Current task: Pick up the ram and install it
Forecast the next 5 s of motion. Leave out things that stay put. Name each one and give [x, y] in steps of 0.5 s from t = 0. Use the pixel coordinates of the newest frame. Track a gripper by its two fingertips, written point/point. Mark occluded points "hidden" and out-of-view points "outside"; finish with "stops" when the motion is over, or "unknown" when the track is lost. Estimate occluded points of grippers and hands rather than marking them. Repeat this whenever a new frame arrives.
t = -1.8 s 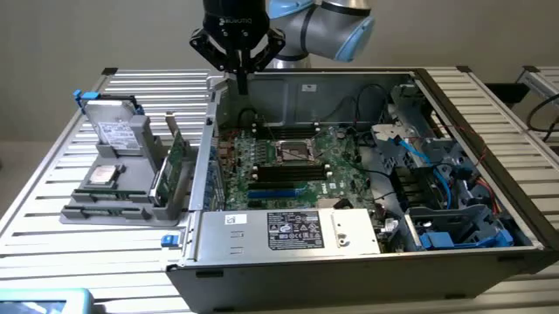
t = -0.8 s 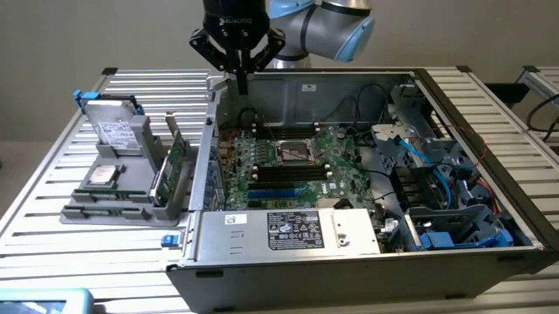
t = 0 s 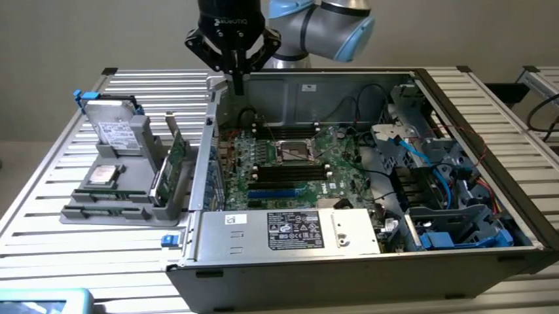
gripper: [240, 92]/[240, 92] [230, 94]/[230, 94] [220, 98]/[220, 98] [210, 101]/[209, 101] [199, 106]/[198, 106] [187, 110]/[186, 110] [177, 113]/[177, 113] [167, 119]/[167, 119] [161, 127]/[161, 127] [150, 132]/[150, 132] [137, 135]/[137, 135]

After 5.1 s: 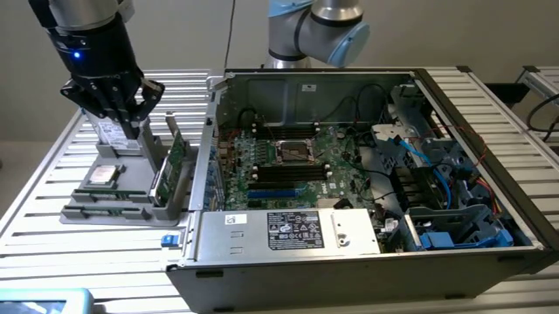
gripper: [135, 136]/[134, 136] [124, 141]/[123, 141] [112, 145]/[112, 145] [104, 149]/[104, 149] [95, 151]/[94, 151] [88, 154]/[88, 154] [83, 157]/[83, 157] [79, 157]/[78, 157] [74, 158]/[74, 158] stops

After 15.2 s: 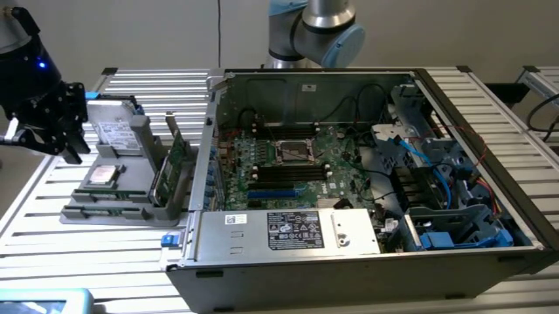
gripper: [82, 155]/[76, 161] [83, 154]/[75, 164] [86, 155]/[76, 168] [89, 159]/[79, 173] [90, 164]/[80, 178] [95, 168]/[85, 182] [97, 171]/[88, 185] [98, 175]/[90, 189] [101, 178]/[93, 192] [103, 182]/[96, 195] [105, 185]/[98, 199]

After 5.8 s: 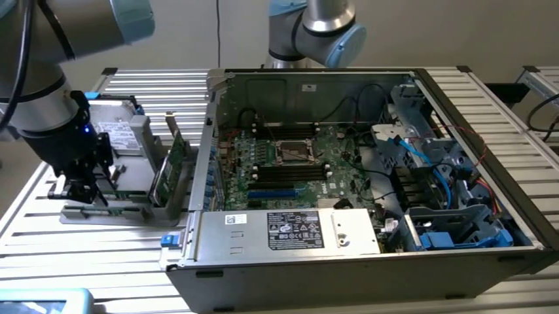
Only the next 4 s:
gripper: [108, 193]/[101, 207] [114, 196]/[107, 209] [114, 200]/[107, 213] [116, 202]/[109, 216] [116, 202]/[109, 215] [115, 203]/[109, 217] [116, 204]/[110, 217] [115, 204]/[109, 218] [113, 208]/[111, 213]

